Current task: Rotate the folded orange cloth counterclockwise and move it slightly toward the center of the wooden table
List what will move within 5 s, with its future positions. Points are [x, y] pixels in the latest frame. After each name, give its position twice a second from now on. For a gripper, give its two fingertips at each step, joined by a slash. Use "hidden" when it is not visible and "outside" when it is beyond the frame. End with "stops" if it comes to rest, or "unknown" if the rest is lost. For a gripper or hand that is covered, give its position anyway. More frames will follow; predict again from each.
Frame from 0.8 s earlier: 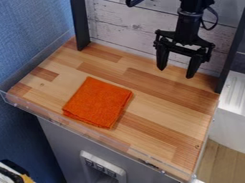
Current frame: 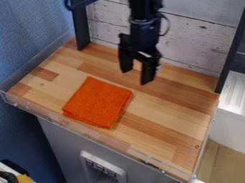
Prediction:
folded orange cloth: [98, 102] [98, 102] [98, 102] [98, 102] [98, 102] [101, 99] [109, 94] [117, 92] [121, 89] stops
black robot gripper: [125, 72]/[144, 84] [108, 78]/[120, 91] [99, 83]/[106, 93] [95, 89]/[97, 94] [93, 97]/[95, 101] [95, 97]/[98, 100] [101, 94]/[105, 95] [110, 90]/[114, 91] [113, 73]/[127, 76] [124, 60]/[144, 65] [130, 52]/[155, 58]

